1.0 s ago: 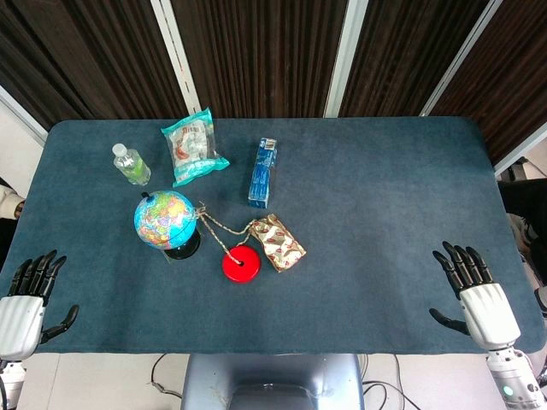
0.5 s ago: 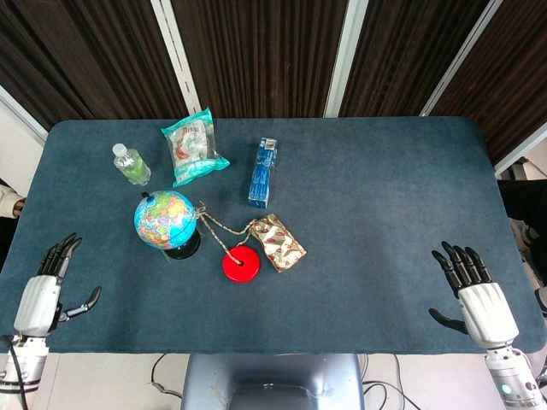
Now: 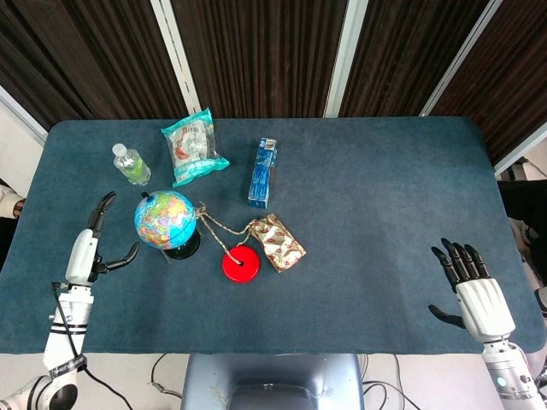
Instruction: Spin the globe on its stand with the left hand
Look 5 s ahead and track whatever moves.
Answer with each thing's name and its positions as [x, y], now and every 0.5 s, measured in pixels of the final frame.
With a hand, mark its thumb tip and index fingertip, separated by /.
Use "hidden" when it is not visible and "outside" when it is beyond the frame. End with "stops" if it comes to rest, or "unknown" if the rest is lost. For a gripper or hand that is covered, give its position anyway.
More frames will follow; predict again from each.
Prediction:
left robot hand: [138, 243]/[115, 195] [158, 235]/[138, 187] [154, 231]/[133, 186] [148, 231]/[127, 187] [144, 227]/[123, 185] [135, 225]/[112, 184] [109, 220]/[83, 182] [137, 236]/[117, 188] [168, 234]/[150, 187] [164, 229]/[143, 184] [156, 227]/[132, 184]

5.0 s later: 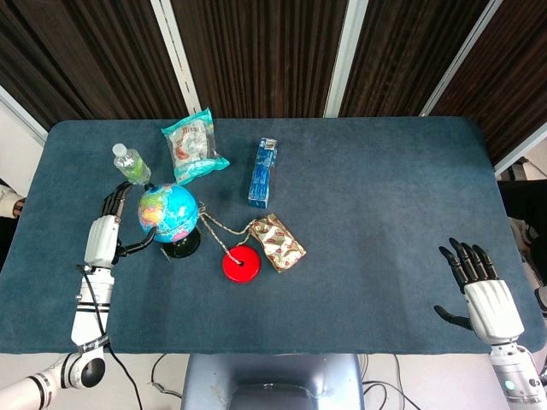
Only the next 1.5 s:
left robot hand: [156, 227]/[132, 184] [146, 225]/[122, 183] [133, 222]/[108, 181] [104, 251]/[85, 206]

